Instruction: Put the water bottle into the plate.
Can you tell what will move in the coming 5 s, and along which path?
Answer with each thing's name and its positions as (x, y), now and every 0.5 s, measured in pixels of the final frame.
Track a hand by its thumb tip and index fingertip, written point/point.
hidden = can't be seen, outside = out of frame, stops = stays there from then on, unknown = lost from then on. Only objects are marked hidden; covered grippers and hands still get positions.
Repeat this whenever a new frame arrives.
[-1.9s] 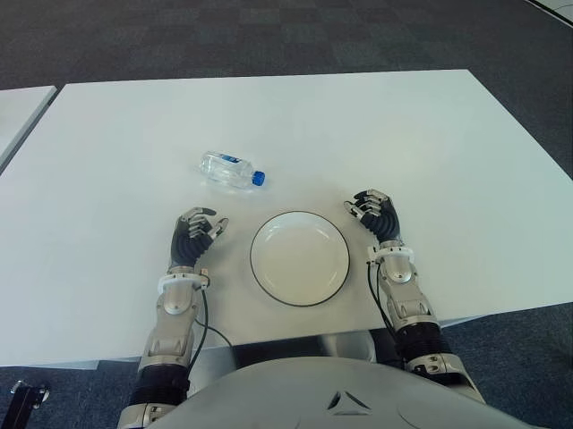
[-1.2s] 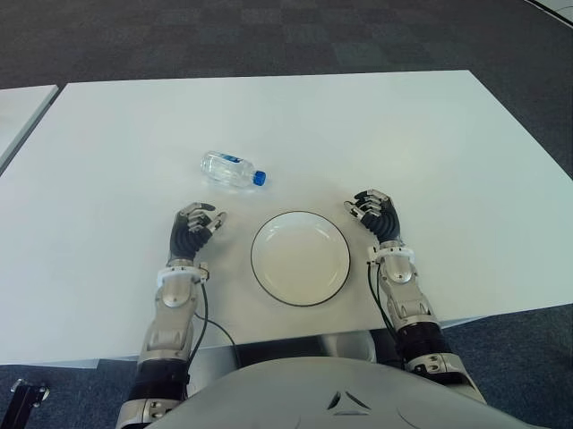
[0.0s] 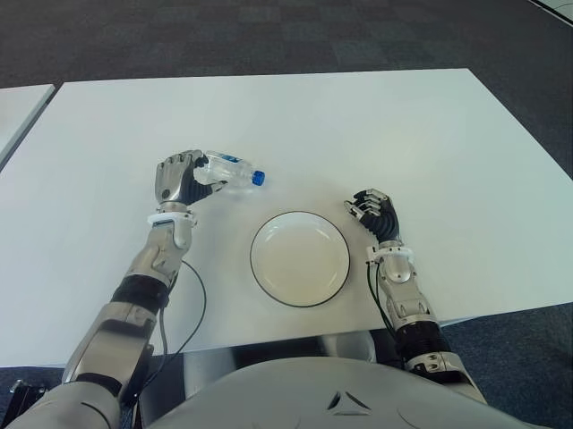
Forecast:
clear water bottle with blue cap: (231, 170) (231, 170) (231, 169) (232, 169) (233, 169) (233, 171) (231, 172) (229, 173) (226, 173) (220, 173) (218, 173)
left robot hand: (226, 182)/(208, 161) (232, 173)/(211, 135) (237, 181)/(221, 143) (243, 190)/(230, 151) (241, 191)/(233, 150) (240, 192)/(235, 151) (239, 192)/(235, 152) (237, 192)/(229, 154) (233, 191)/(219, 160) (230, 191)/(214, 162) (228, 191)/(212, 162)

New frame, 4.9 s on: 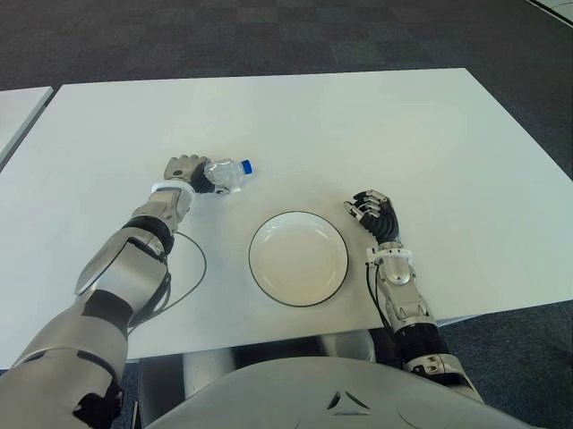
clear water bottle with blue cap: (218, 173) (217, 173) (218, 173) (227, 163) (245, 139) (266, 123) (309, 173) (316, 213) (317, 247) (312, 258) (310, 251)
left robot hand: (228, 191)/(212, 162) (226, 191)/(210, 162) (227, 191)/(212, 162) (235, 182)/(221, 149) (252, 160)/(239, 122) (274, 148)/(263, 103) (307, 196)/(309, 149) (309, 234)/(317, 188) (309, 267)/(318, 221) (307, 278)/(313, 233) (305, 271)/(308, 227)

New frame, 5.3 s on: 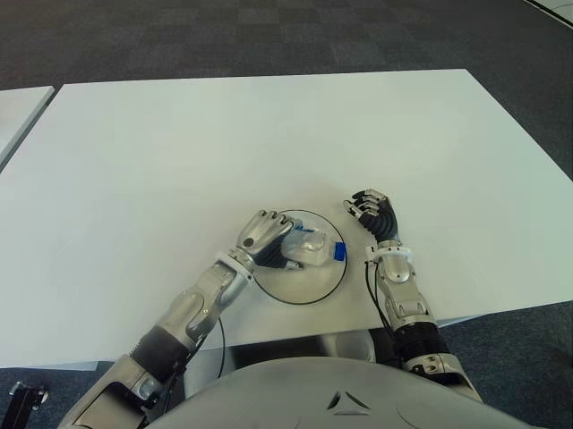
clear water bottle with blue cap: (305, 247) (297, 242) (300, 243) (293, 242) (284, 236) (275, 230) stops
white plate with dark rim: (298, 257) (298, 257) (298, 257) (291, 251) (282, 246) (273, 241) stops
left robot hand: (302, 266)/(302, 223) (298, 263)/(294, 222) (298, 264)/(300, 207) (295, 260)/(284, 205) (278, 239)/(265, 197) (252, 211)/(247, 189) (202, 205)/(213, 188) (138, 212)/(167, 190) (141, 210)/(164, 195) (165, 204)/(170, 200) (174, 200)/(175, 207)

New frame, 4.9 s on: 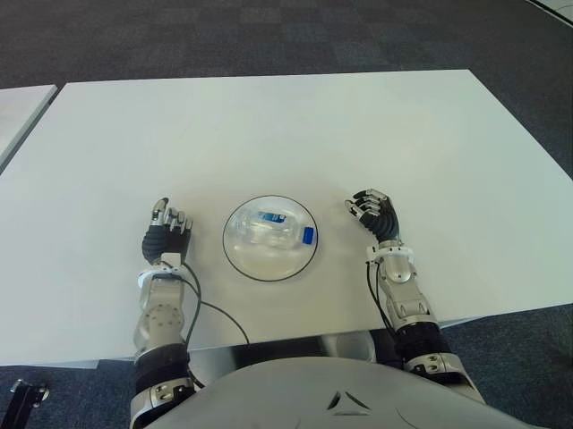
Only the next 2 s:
left robot hand: (166, 199)/(167, 208) (209, 205)/(206, 200) (220, 207)/(216, 203) (225, 209)/(221, 204) (229, 210)/(225, 206)

